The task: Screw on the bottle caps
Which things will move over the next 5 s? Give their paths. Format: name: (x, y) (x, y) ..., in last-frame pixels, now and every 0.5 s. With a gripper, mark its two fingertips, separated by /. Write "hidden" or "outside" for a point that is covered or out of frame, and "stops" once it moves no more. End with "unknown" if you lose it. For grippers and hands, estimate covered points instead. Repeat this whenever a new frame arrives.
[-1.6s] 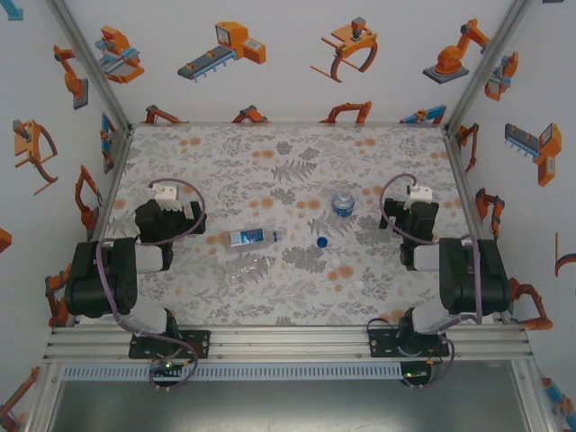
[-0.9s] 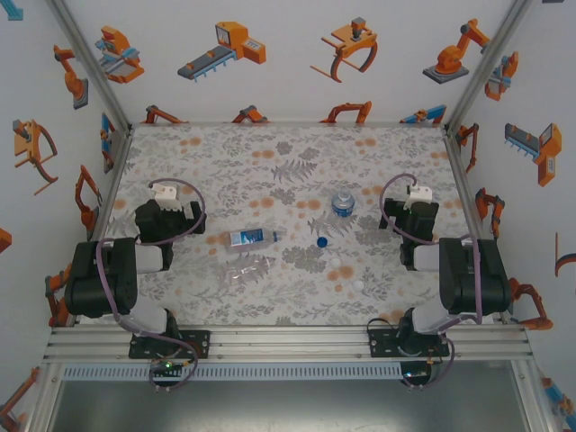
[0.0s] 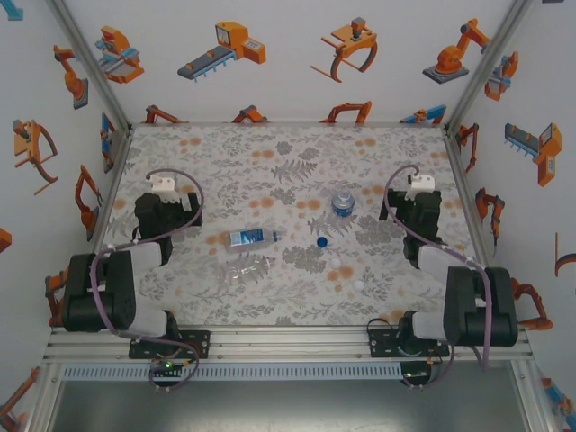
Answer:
clear bottle with blue label: (343, 203) (343, 203) (343, 203) (343, 204) (344, 201) (337, 193) (321, 187) (306, 185) (300, 184) (284, 181) (266, 178)
robot's left gripper: (170, 195)/(199, 195) (161, 179)/(192, 176) (170, 179)/(198, 173) (179, 179)/(205, 175) (186, 178)/(211, 176) (230, 164)/(247, 175) (287, 180)/(289, 202) (303, 188)/(297, 211) (307, 195)/(300, 214) (307, 198)/(302, 212) (277, 182)/(277, 195)
robot's right gripper: (389, 191)/(420, 193) (363, 194)/(390, 185) (337, 204)/(360, 191) (328, 196)/(350, 185) (331, 195)/(346, 188) (328, 180)/(341, 170) (312, 183)/(317, 169) (296, 189)/(295, 172) (291, 185)/(293, 169) (291, 185)/(294, 169) (301, 176)/(313, 157)

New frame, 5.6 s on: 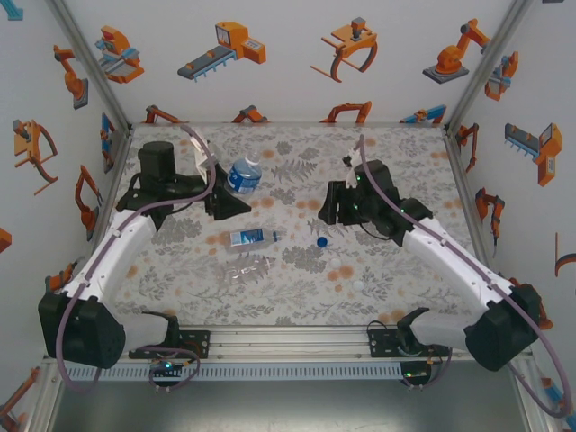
robot's right gripper: (322, 199)/(338, 199) (346, 253)/(362, 256) (357, 266)/(372, 271) (353, 264)/(367, 268) stops

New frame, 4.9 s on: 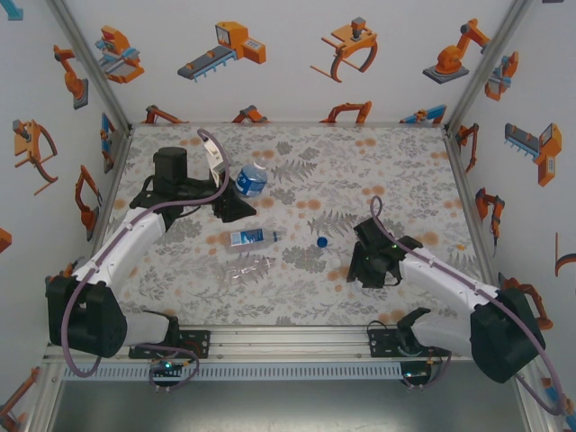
clear bottle with blue label: (252, 179) (252, 179) (251, 179) (247, 181) (241, 188) (239, 193) (239, 196) stops
white cap with blue top: (358, 285) (356, 288) (353, 274) (345, 245) (342, 235) (345, 237) (343, 237) (342, 239) (346, 240) (343, 228) (342, 228)
robot's left gripper: (251, 185)/(256, 198) (251, 185)/(256, 198) (250, 186)/(256, 199) (247, 186)/(254, 199) (237, 191)/(246, 205) (234, 198)/(244, 212) (234, 200)/(244, 213) stops
robot's right gripper: (353, 266)/(366, 271) (355, 271)/(362, 273) (353, 260)/(359, 263) (345, 225)/(350, 228) (345, 217)/(352, 222) (351, 222)/(358, 226) (347, 220)/(353, 224) (347, 224)/(353, 229) (353, 215)/(364, 221) (337, 202)/(353, 201) (331, 217)/(345, 215)

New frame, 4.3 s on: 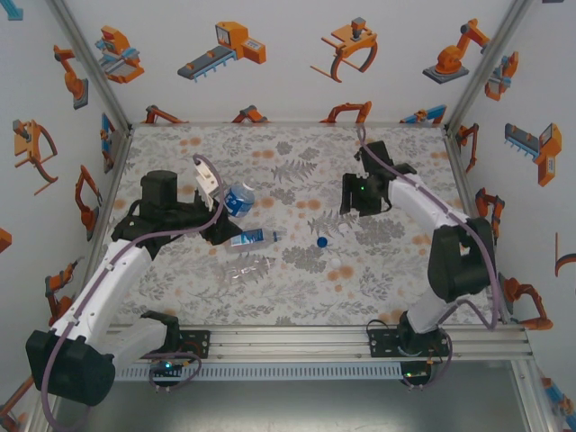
white cap with blue top: (343, 228) (342, 228) (342, 228) (341, 228) hidden hidden hidden (330, 216) stops
robot's right gripper: (343, 198)/(359, 200) (330, 212)/(344, 210) (332, 218)/(345, 216) (332, 217)/(342, 215) (329, 211)/(339, 210) (328, 212)/(340, 211) (320, 195)/(333, 194) (322, 203)/(335, 203) stops

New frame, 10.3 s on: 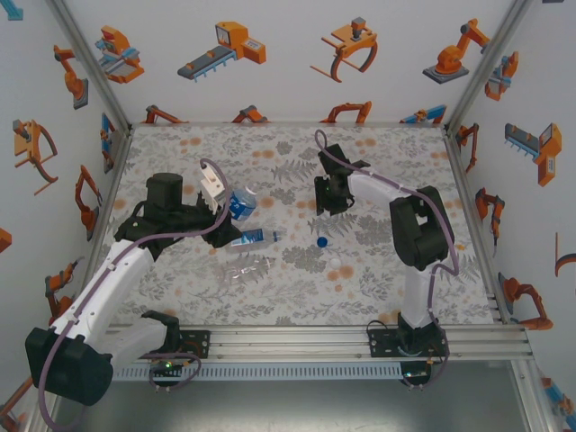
clear bottle with blue label: (242, 203) (242, 204) (243, 204) (243, 204) (243, 204) (243, 204) (246, 207) (257, 217) (268, 232) stops
white cap with blue top: (326, 214) (331, 217) (336, 219) (338, 219) (338, 218) (338, 219) (337, 217) (308, 203) (295, 216) (290, 228) (288, 230)
robot's left gripper: (235, 207)/(245, 220) (235, 208)/(245, 221) (235, 208)/(245, 221) (235, 208)/(245, 221) (235, 208)/(245, 221) (235, 208)/(245, 222) (237, 211)/(247, 224) (250, 215)/(256, 233) (262, 226)/(263, 247) (261, 229)/(263, 250) (262, 231)/(263, 252)
robot's right gripper: (318, 200)/(330, 200) (320, 204)/(327, 204) (328, 203)/(333, 206) (349, 208)/(356, 215) (329, 199)/(342, 200) (334, 205)/(344, 206) (331, 202)/(340, 202) (302, 188)/(308, 181) (291, 215)/(291, 203) (287, 228)/(286, 214) (284, 231)/(282, 217)

